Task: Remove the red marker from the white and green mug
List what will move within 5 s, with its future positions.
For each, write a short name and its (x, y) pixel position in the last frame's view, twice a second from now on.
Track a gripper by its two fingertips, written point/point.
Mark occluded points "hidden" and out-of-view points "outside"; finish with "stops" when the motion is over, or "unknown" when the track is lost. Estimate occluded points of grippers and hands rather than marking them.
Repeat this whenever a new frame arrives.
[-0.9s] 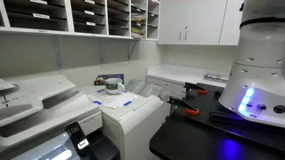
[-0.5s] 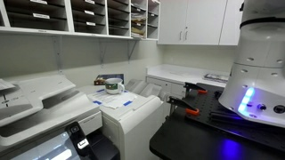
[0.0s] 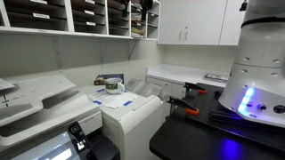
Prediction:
gripper: (142, 20)/(125, 17) (132, 44)/(123, 45) (133, 48)/(126, 51) (131, 53)/(126, 54) (124, 62)/(125, 64) (118, 69)/(119, 71) (117, 70)/(119, 72) (115, 74)/(117, 76) (112, 79)/(114, 81) (111, 82)/(112, 84) (110, 84)/(111, 85)

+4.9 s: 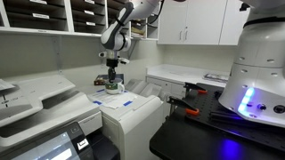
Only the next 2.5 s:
red marker: (112, 85) (110, 77) (112, 73) (119, 83) (122, 94) (123, 103)
gripper: (110, 84)/(111, 85) (109, 78)/(109, 78) (110, 71)/(111, 72) (118, 83)/(119, 83) (120, 94)/(122, 95) (114, 92)/(118, 95)

